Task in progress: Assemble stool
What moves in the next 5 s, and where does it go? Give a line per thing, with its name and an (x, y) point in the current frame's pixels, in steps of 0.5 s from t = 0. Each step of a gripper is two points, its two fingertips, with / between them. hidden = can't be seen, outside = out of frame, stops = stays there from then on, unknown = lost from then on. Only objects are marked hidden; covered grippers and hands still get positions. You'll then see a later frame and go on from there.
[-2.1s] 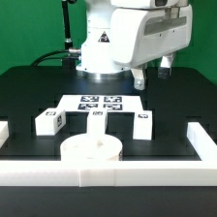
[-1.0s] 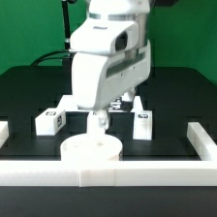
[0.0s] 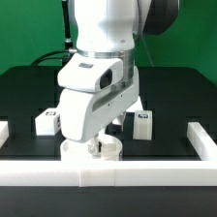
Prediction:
round white stool seat: (92, 151) (91, 151) (91, 151) (114, 151) (153, 151) (169, 150) stops
gripper: (95, 151)/(113, 135) (101, 147)/(108, 141) (104, 144)/(105, 143) (109, 144)/(110, 143) (158, 143)/(159, 142) (176, 142)/(176, 141) (174, 144)/(178, 137) (170, 129)/(179, 115) (119, 120)/(136, 108) (109, 120)/(131, 110) (114, 116)/(149, 113)

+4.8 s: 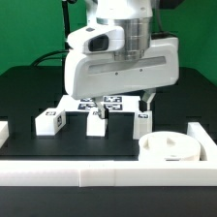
white tagged stool leg: (143, 124) (143, 124) (143, 124) (143, 124) hidden hidden (146, 106) (148, 97) (155, 101) (162, 100) (172, 101)
gripper: (107, 118)/(138, 111) (121, 117)/(157, 117) (124, 117)/(159, 118) (125, 120)/(159, 121) (125, 121)/(158, 122) (133, 125)/(151, 125) (136, 117)/(153, 117) (137, 94)/(155, 93) (143, 100)/(163, 99) (149, 90)/(172, 88) (167, 93)/(190, 90)

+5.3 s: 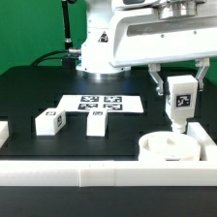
white tagged stool leg: (181, 102) (191, 109) (196, 116) (194, 122) (195, 127) (196, 127) (196, 127) (196, 127) (196, 127) (196, 127) (198, 127)
gripper: (168, 93)/(191, 91) (184, 99)/(205, 97) (186, 108)/(207, 105) (181, 113)/(202, 111) (184, 119)/(204, 117) (177, 118)/(212, 114) (179, 98)/outside (178, 99)/outside (175, 104)/(215, 100) (179, 113)/outside (189, 113)/(211, 111)

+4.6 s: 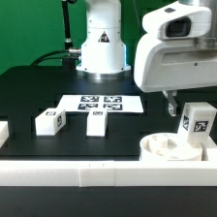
white tagged stool leg: (196, 127) (199, 127) (196, 127) (195, 128) (195, 128) (191, 127) (189, 126) stops
gripper: (180, 114)/outside (190, 113)/(211, 111) (187, 112)/(210, 113) (191, 110)/(207, 115) (194, 109)/(202, 116) (199, 110)/(198, 118) (202, 99)/(205, 111) (193, 100)/(215, 109) (190, 94)/outside (185, 103)/outside (186, 109)/(214, 96)

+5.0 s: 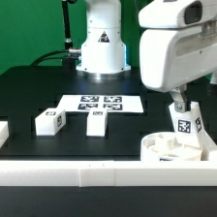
white tagged stool leg: (188, 128) (188, 128) (190, 128) (191, 128) (193, 129) (196, 130) (200, 131) stops
gripper: (186, 109)/(214, 96) (175, 117)/(200, 105) (180, 115)/(194, 109) (180, 115)/(199, 111) (182, 113)/(205, 113) (185, 112)/(204, 115) (195, 111)/(202, 117) (200, 110)/(197, 119) (202, 93)/(215, 103) (195, 98)/outside (197, 99)/outside

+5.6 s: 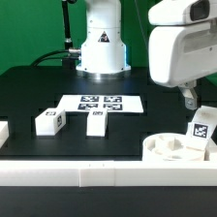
white tagged stool leg: (201, 131) (201, 131) (201, 131) (200, 132) (199, 133) (195, 134) (190, 134) stops
gripper: (197, 106)/outside (200, 114)/(213, 101) (197, 124)/(205, 111) (196, 122)/(202, 115) (191, 121)/(207, 117) (185, 120)/(208, 119) (183, 119)/(203, 121) (190, 117)/(200, 122) (190, 112)/(205, 122) (190, 93)/outside (188, 97)/outside

